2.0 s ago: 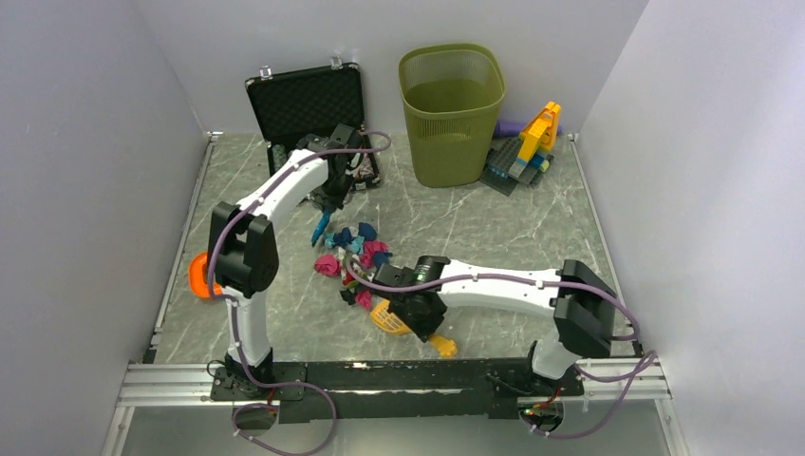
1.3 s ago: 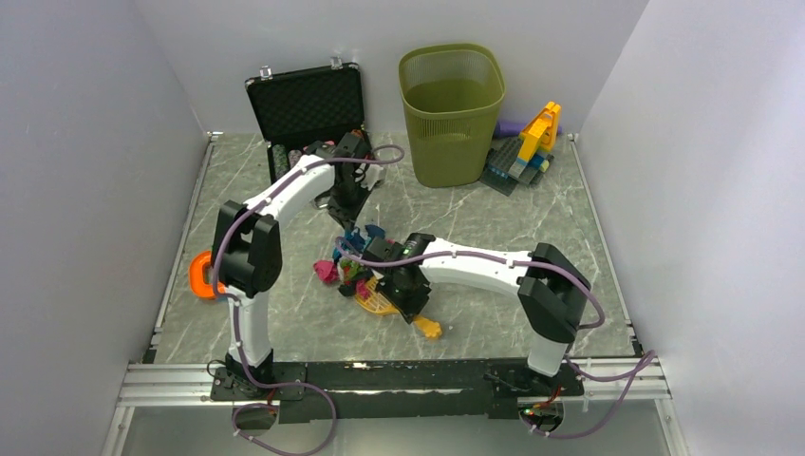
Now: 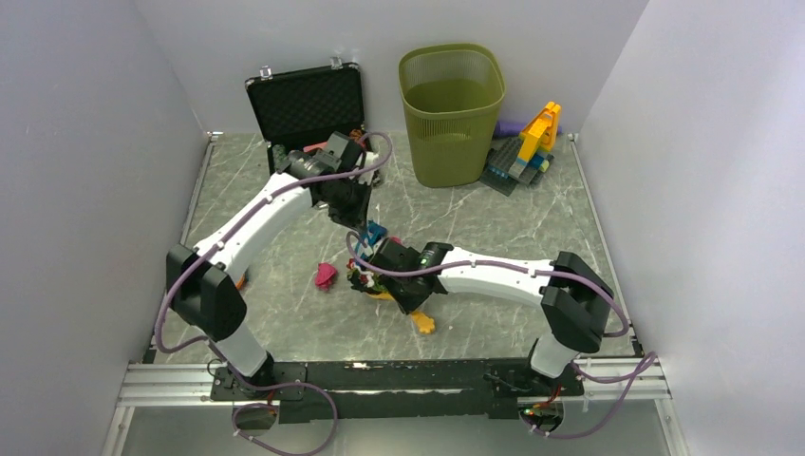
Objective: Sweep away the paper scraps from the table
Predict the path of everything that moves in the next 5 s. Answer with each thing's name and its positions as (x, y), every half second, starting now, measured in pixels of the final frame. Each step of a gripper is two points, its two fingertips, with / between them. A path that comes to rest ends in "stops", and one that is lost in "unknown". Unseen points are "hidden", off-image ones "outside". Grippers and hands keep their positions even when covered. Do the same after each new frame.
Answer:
blue hand brush: (366, 242) (355, 228) (302, 209) (273, 217) (278, 236) (284, 240) (286, 241) (287, 242) stops
orange slotted scoop: (394, 300) (395, 300) (386, 277) (374, 232) (372, 184) (382, 159) (407, 117) (415, 95) (415, 87) (419, 76) (411, 111)
red paper scrap: (352, 265) (355, 265) (349, 241) (345, 195) (352, 145) (367, 119) (404, 76) (420, 56) (436, 71) (436, 122) (435, 131)
black paper scrap: (358, 285) (363, 281) (356, 259) (349, 215) (351, 168) (364, 141) (397, 95) (409, 69) hidden hidden hidden
green paper scrap: (355, 276) (367, 276) (361, 252) (355, 208) (358, 158) (373, 133) (409, 91) (421, 76) hidden hidden hidden
robot's left gripper: (364, 231)/(366, 231) (348, 214)/(349, 214) (286, 191)/(288, 191) (268, 215)/(270, 215) (272, 227)/(274, 227) (278, 231)/(280, 231) stops
robot's right gripper: (405, 309)/(408, 306) (406, 310)/(409, 306) (396, 290)/(400, 287) (384, 237)/(389, 235) (382, 205)/(387, 202) (394, 182)/(398, 180) (415, 142)/(419, 142) (416, 119)/(420, 120) (413, 106)/(415, 109) (416, 97)/(417, 101) (400, 108)/(402, 110)

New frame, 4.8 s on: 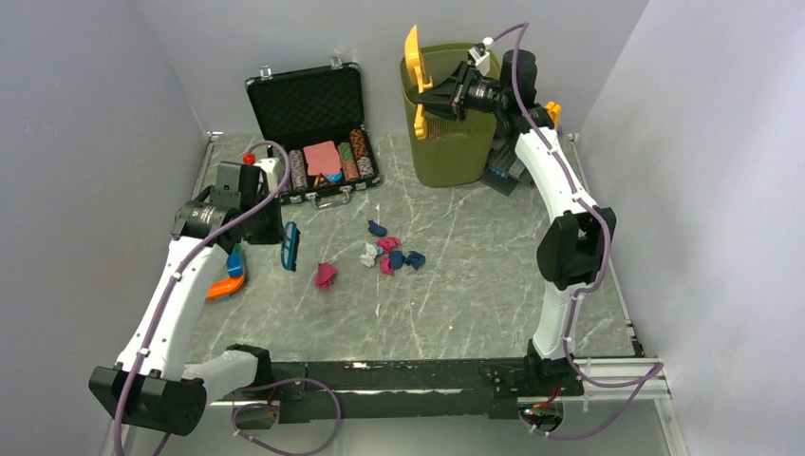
blue hand brush: (291, 246) (295, 237) (379, 260) (415, 256) (359, 258) (343, 253) (339, 251) (338, 252) (337, 246) stops
orange slotted scoop: (416, 77) (400, 185) (463, 244) (473, 249) (446, 258) (436, 253) (430, 250) (434, 248) stops
large pink paper scrap: (326, 275) (326, 275) (326, 275) (326, 275) (304, 281) stops
white paper scrap: (369, 256) (369, 256) (369, 256) (369, 256) (327, 273) stops
pink paper scrap: (389, 243) (389, 243) (389, 243) (386, 244) (356, 235) stops
small pink paper scrap: (386, 266) (386, 266) hidden (386, 266) (344, 273) (340, 283) stops
dark blue paper scrap: (415, 260) (415, 260) (415, 260) (411, 260) (352, 257) stops
blue paper scrap: (396, 260) (396, 260) (396, 260) (396, 260) (341, 263) (333, 264) stops
light blue paper scrap: (381, 253) (381, 253) hidden (381, 253) (329, 257) stops
robot's left gripper: (283, 235)/(285, 235) (285, 229)/(287, 229) (365, 247)/(366, 247) (413, 242)/(414, 242) (348, 244)/(349, 244) (334, 242)/(336, 242) (331, 242)/(332, 242) (329, 245)/(331, 245) (329, 235)/(330, 235) stops
robot's right gripper: (413, 101)/(414, 104) (398, 205)/(402, 204) (471, 271)/(476, 271) (476, 273)/(481, 273) (452, 283)/(457, 282) (425, 274)/(445, 271) (430, 277)/(449, 274) (436, 284)/(446, 282) (433, 285)/(451, 282) (430, 284)/(452, 281) (430, 289)/(451, 288)

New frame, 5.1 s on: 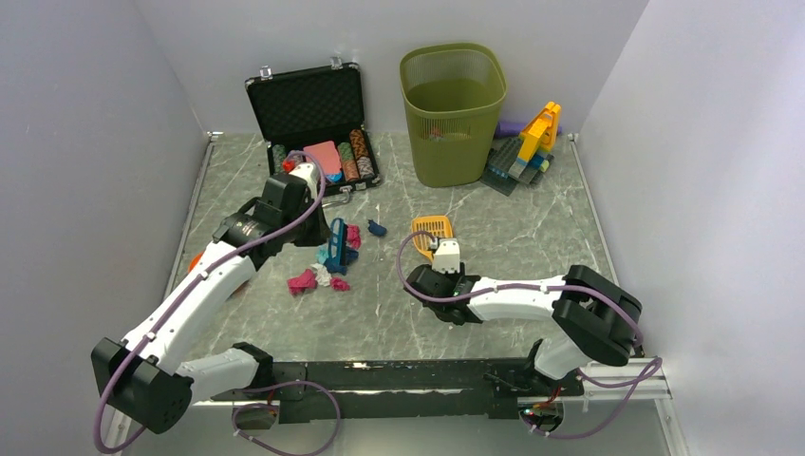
blue hand brush: (337, 246) (337, 245) (358, 226) (367, 220) (352, 236) (343, 242) (337, 244) (330, 246) (337, 262) (334, 262) (305, 236)
orange slotted scoop: (438, 248) (441, 254) (436, 257) (434, 256) (432, 255) (416, 267) (395, 284) (373, 302) (368, 303) (371, 297) (371, 281)
white paper scrap: (322, 275) (322, 275) (322, 275) (322, 275) (322, 275) (322, 275) (322, 277) (322, 278) (323, 294) (334, 306) (336, 306)
small dark blue paper scrap: (377, 228) (377, 228) (377, 228) (370, 235) (354, 248) (352, 249) (355, 244) (359, 240) (367, 239) stops
small pink paper scrap: (340, 285) (340, 285) (340, 285) (340, 285) (340, 285) (338, 285) (337, 285) (335, 286) (336, 288) hidden (360, 275)
dark blue paper scrap: (348, 256) (348, 256) (348, 256) (348, 256) (346, 257) (347, 257) (349, 256) (350, 256) (361, 258) (372, 258) hidden
blue paper scrap: (335, 266) (335, 266) (335, 266) (335, 266) (335, 266) (336, 266) (339, 266) (341, 267) (345, 268) hidden (362, 262)
light blue paper scrap: (323, 254) (323, 254) (323, 254) (323, 254) (323, 254) (325, 255) (328, 257) (331, 258) (337, 265) hidden (356, 265)
robot's left gripper: (329, 234)/(330, 233) (328, 234)/(330, 234) (347, 215)/(348, 215) (378, 198)/(380, 198) (349, 227)/(351, 227) (292, 202)/(294, 202) (298, 228)/(299, 228) (324, 228)/(325, 228) (341, 252)/(343, 252) (341, 251)/(342, 252) (305, 222)/(307, 222)
robot's right gripper: (432, 291)/(451, 290) (441, 293)/(451, 293) (443, 298)/(454, 296) (446, 298)/(457, 296) (445, 294)/(456, 291) (429, 317)/(438, 310) (420, 333)/(427, 323) (404, 330)/(410, 320) (400, 323)/(407, 314) (406, 323)/(413, 314) (411, 315)/(419, 306)

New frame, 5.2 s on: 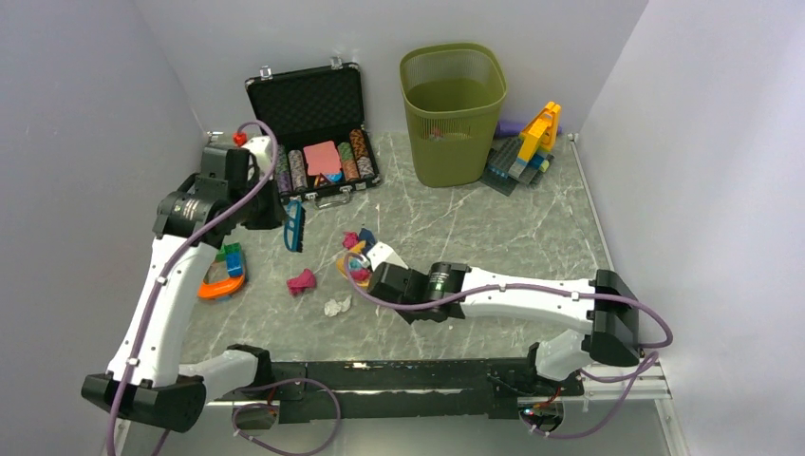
blue hand brush: (294, 227) (290, 244) (291, 257) (294, 258) (295, 259) (297, 260) (301, 257) (305, 253) (326, 247) (369, 235) (366, 241)
orange slotted scoop: (371, 276) (368, 188) (395, 107) (449, 80) (463, 84) (458, 77) (421, 69) (386, 159) (405, 208) (429, 223) (437, 233)
small dark blue paper scrap: (366, 238) hidden (366, 238) (366, 238) (366, 238) (366, 238) (366, 238) (366, 238) (366, 238) (366, 238) (349, 242)
pink paper scrap: (352, 241) hidden (352, 243) (352, 243) (352, 243) (352, 243) (352, 243) (352, 243) (352, 243) (352, 243) (335, 246)
small pink paper scrap: (360, 275) (355, 186) (387, 100) (447, 68) hidden (434, 135) stops
dark blue paper scrap: hidden hidden (379, 256) (379, 256) (379, 256) (379, 256) (379, 256) (379, 256) (379, 256) (379, 256) (357, 263)
blue paper scrap: (362, 262) (368, 171) (400, 92) (454, 68) hidden hidden hidden hidden hidden hidden hidden
light blue paper scrap: (356, 265) (355, 173) (388, 87) (445, 55) hidden (448, 134) stops
robot's left gripper: (286, 217)/(288, 217) (280, 232)/(281, 231) (283, 248)/(285, 248) (286, 247)/(287, 247) (287, 249)/(288, 249) (288, 249)/(290, 249) (292, 246)/(293, 246) (295, 242)/(297, 242) (305, 238)/(307, 238) (374, 225)/(376, 224) (372, 227)/(373, 226)
robot's right gripper: (406, 306)/(414, 297) (392, 215)/(403, 209) (412, 149)/(423, 147) (455, 127)/(459, 134) (464, 109)/(463, 117) (460, 130)/(459, 139) (433, 112)/(440, 113) (422, 216)/(432, 209) (433, 260)/(443, 253) (449, 274)/(461, 271) (453, 278)/(465, 276)

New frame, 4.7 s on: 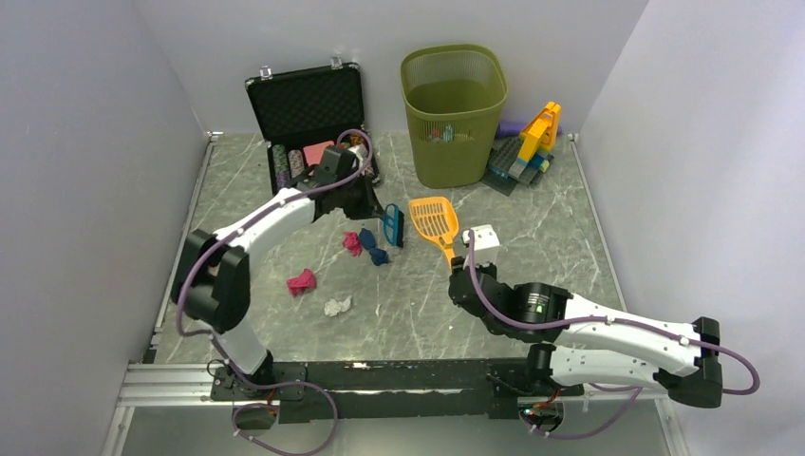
blue hand brush: (394, 225) (340, 256) (294, 277) (285, 299) (299, 273) (317, 310) (350, 313) (340, 306) hidden (320, 238) (306, 223)
orange slotted scoop: (439, 229) (436, 236) (423, 247) (413, 255) (414, 258) (411, 258) (411, 258) (411, 258) (409, 262) (391, 287) (375, 298)
large pink paper scrap: (302, 282) (302, 282) (302, 282) (302, 282) (316, 269) (317, 268) hidden hidden hidden (316, 267) (316, 267)
white paper scrap: (337, 306) (337, 306) (337, 306) (337, 306) (337, 306) (337, 306) (336, 306) (330, 305) hidden (316, 283) (316, 283)
small dark blue paper scrap: (366, 238) (333, 246) (327, 245) (327, 244) (327, 244) (327, 244) hidden hidden hidden (327, 246) (327, 245)
pink paper scrap: (352, 243) (319, 249) (311, 246) (309, 244) (309, 244) (309, 244) hidden hidden hidden (309, 247) (309, 245)
dark blue paper scrap: (379, 256) (338, 270) (332, 272) (332, 272) (338, 271) (338, 271) hidden hidden hidden (341, 267) (341, 267)
robot's left gripper: (383, 215)/(384, 214) (338, 243)/(339, 243) (291, 249)/(293, 248) (278, 285)/(279, 285) (291, 260)/(292, 259) (304, 299)/(306, 298) (348, 298)/(349, 297) (331, 290)/(333, 290) (323, 259)/(325, 259) (311, 227)/(313, 227) (294, 211)/(296, 211)
robot's right gripper: (453, 277)/(465, 274) (451, 281)/(462, 278) (437, 288)/(448, 284) (431, 292)/(442, 288) (432, 295)/(443, 291) (430, 296)/(441, 291) (430, 295)/(441, 291) (431, 295)/(442, 290) (431, 295)/(442, 290) (417, 312)/(426, 304) (404, 318)/(411, 309)

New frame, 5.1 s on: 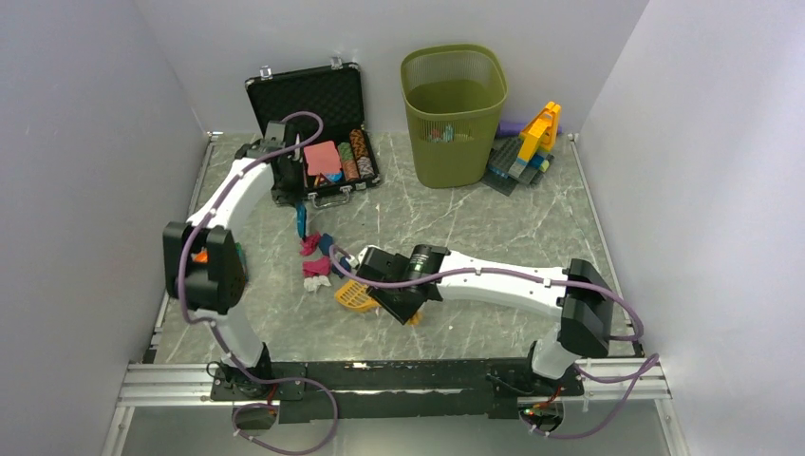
blue hand brush: (302, 219) (317, 228) (342, 250) (331, 241) (302, 239) (289, 257) (298, 258) (312, 263) (319, 264) (309, 253) (294, 233)
orange slotted scoop: (371, 301) (366, 292) (367, 284) (366, 283) (372, 289) (370, 302) (360, 302) (355, 288) (358, 285) (365, 283) (367, 282)
large pink paper scrap: (316, 267) (316, 267) (320, 263) (320, 262) (321, 262) (321, 262) (322, 264) (328, 268) (339, 264) (347, 254) (353, 254)
white paper scrap: (316, 283) (316, 283) (316, 283) (316, 283) (316, 283) (316, 283) (316, 281) (322, 276) (336, 270) (347, 262) (355, 263)
small dark blue paper scrap: (327, 244) (333, 247) (347, 261) hidden hidden (359, 291) (351, 299) hidden hidden (360, 268) (365, 268)
pink paper scrap: (309, 244) (318, 251) (340, 266) (342, 269) (346, 277) (343, 291) (335, 295) (335, 287) (337, 283) (343, 278) (347, 280)
dark blue paper scrap: (341, 267) (340, 265) (353, 269) (355, 272) (359, 281) (356, 295) (348, 302) hidden hidden (358, 275) (362, 273)
robot's left gripper: (298, 205)/(300, 205) (319, 214)/(320, 214) (339, 233)/(341, 234) (341, 228)/(343, 228) (291, 224)/(293, 224) (286, 240)/(288, 240) (302, 242)/(303, 242) (320, 248)/(322, 248) (323, 246)/(324, 247) (308, 239)/(309, 239) (287, 227)/(289, 227)
robot's right gripper: (401, 316)/(408, 307) (398, 309)/(405, 300) (397, 301)/(404, 293) (399, 303)/(406, 295) (401, 307)/(408, 298) (404, 320)/(411, 310) (388, 317)/(394, 307) (386, 304)/(392, 295) (393, 307)/(399, 298) (394, 302)/(401, 293) (398, 295)/(404, 287)

